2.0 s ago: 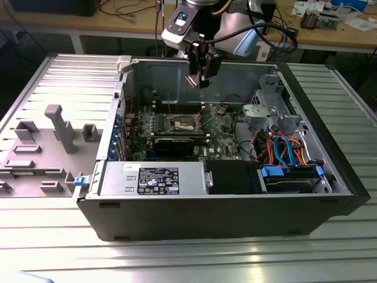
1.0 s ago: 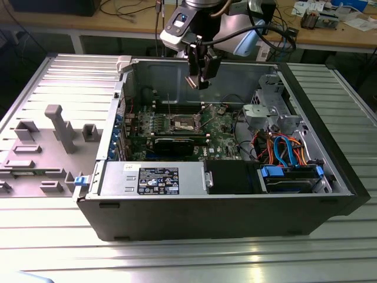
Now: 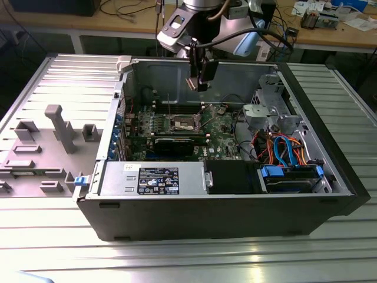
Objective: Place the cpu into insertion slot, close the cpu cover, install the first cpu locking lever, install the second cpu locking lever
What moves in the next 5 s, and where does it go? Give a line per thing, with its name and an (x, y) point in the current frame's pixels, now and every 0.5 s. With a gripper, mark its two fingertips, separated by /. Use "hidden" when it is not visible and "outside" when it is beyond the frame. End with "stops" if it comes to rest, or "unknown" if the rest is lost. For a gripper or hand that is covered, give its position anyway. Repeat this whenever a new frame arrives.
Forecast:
square silver CPU chip: (198, 84) (198, 84) (198, 84) (198, 84) (198, 84) (198, 84) (198, 85) (197, 86) (195, 88) (194, 91) (194, 93)
gripper: (201, 90)/(195, 79) (201, 90)/(195, 79) (200, 91)/(195, 79) (200, 91)/(195, 80) (200, 91)/(195, 80) (200, 91)/(195, 80) (200, 91)/(195, 80) (199, 93)/(196, 81) (196, 95)/(193, 84) (194, 99)/(192, 88) (194, 100)/(192, 88)

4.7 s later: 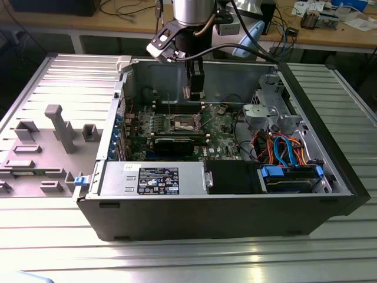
square silver CPU chip: (194, 93) (194, 93) (194, 93) (193, 95) (192, 97) (192, 99) (190, 101) (190, 101) (190, 101) (189, 102) (189, 105)
gripper: (194, 100)/(192, 88) (194, 100)/(192, 88) (194, 100)/(192, 88) (194, 101)/(192, 90) (193, 104)/(192, 92) (192, 106)/(191, 95) (189, 108)/(188, 97) (189, 108)/(188, 97) (189, 108)/(188, 97) (189, 110)/(188, 98) (189, 112)/(188, 100)

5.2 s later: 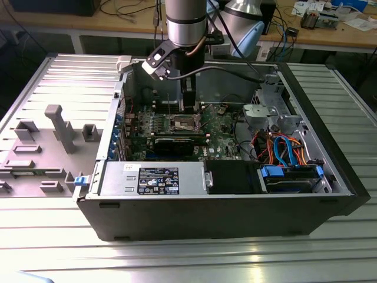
square silver CPU chip: (189, 106) (188, 107) (187, 109) (186, 110) (186, 110) (186, 112) (186, 113) (186, 115) (185, 116) (185, 118) (184, 119)
gripper: (188, 112)/(188, 101) (187, 115)/(187, 103) (186, 116)/(185, 105) (186, 117)/(185, 105) (186, 117)/(185, 105) (186, 117)/(185, 105) (185, 120)/(184, 108) (185, 122)/(184, 111) (185, 123)/(184, 112) (184, 124)/(184, 113) (184, 126)/(183, 115)

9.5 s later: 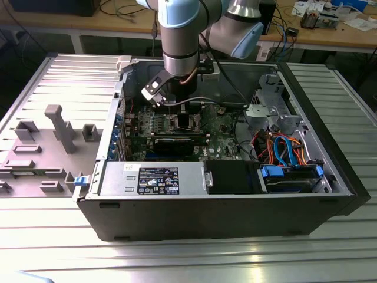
gripper: (184, 130)/(183, 117) (184, 129)/(183, 117) (184, 130)/(183, 117) (184, 130)/(183, 117) (184, 130)/(183, 117) (184, 130)/(183, 116) (184, 128)/(183, 113) (183, 125)/(183, 112) (183, 120)/(182, 118) stops

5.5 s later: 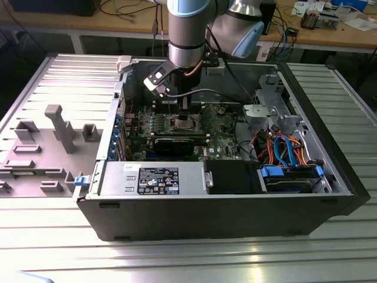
gripper: (183, 119)/(183, 119) (183, 119)/(183, 119) (183, 119)/(183, 119) (183, 116)/(183, 115) (184, 110)/(184, 109) (184, 107)/(184, 107) (184, 106)/(184, 106) stops

